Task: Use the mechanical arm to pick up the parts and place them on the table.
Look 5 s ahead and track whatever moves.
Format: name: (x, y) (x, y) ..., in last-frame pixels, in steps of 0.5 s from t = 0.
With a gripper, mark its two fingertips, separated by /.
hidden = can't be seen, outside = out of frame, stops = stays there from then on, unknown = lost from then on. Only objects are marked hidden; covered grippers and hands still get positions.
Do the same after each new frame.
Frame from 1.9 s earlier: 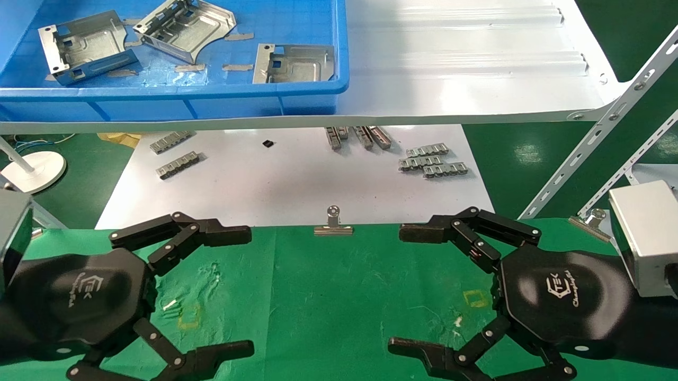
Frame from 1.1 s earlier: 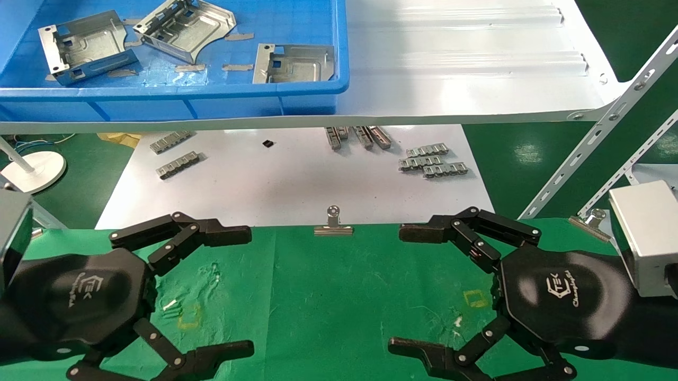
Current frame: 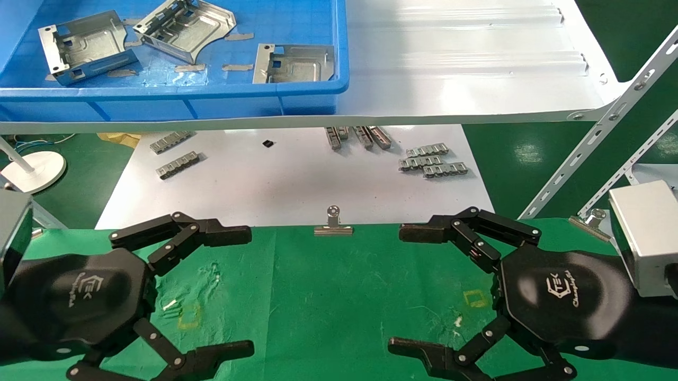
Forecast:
robot's left gripper: (248, 333)/(246, 241) (248, 333)/(246, 241) (248, 333)/(246, 241) (248, 333)/(246, 241) (248, 333)/(246, 241) (248, 333)/(246, 241) (248, 333)/(246, 241) (248, 333)/(246, 241) (248, 329)/(246, 239) (250, 134)/(224, 75) (211, 5)/outside
robot's right gripper: (396, 349)/(399, 234) (396, 349)/(399, 234) (395, 349)/(399, 234) (389, 338)/(393, 241) (379, 312)/(382, 258) (376, 291)/(377, 276) (376, 286)/(376, 280) (376, 286)/(376, 280) (376, 286)/(376, 280) (376, 286)/(376, 280) (376, 296)/(378, 271)

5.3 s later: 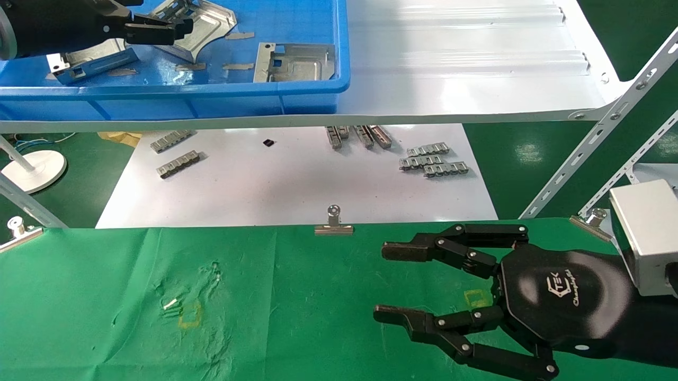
silver stamped metal bracket: (185, 29) (185, 29) (185, 26) (191, 30) (221, 97) (197, 251) (185, 310) stops
robot's left gripper: (189, 14)/outside (180, 17)/outside (173, 10)/(156, 2) outside (199, 86)/(195, 77) (200, 229)/(199, 221) (186, 277)/(186, 270) (183, 247)/(181, 233) (183, 233)/(173, 201) (193, 243)/(180, 194) (210, 250)/(197, 193)
robot's right gripper: (378, 310)/(381, 260) (388, 335)/(392, 242) (395, 348)/(399, 234) stops

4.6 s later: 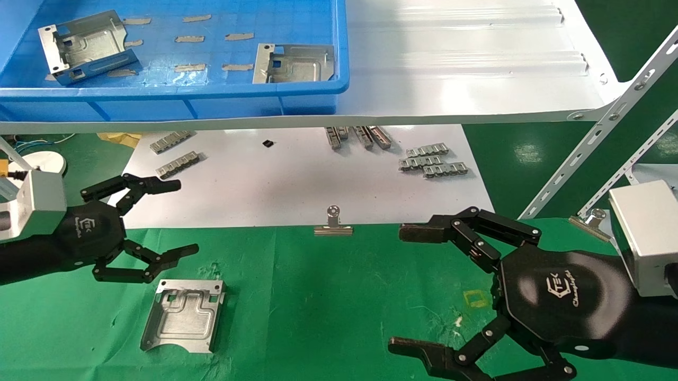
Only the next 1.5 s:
robot's left gripper: (196, 244)/(183, 193) (213, 252)/(201, 194) (230, 274)/(221, 206) (244, 319)/(241, 234)

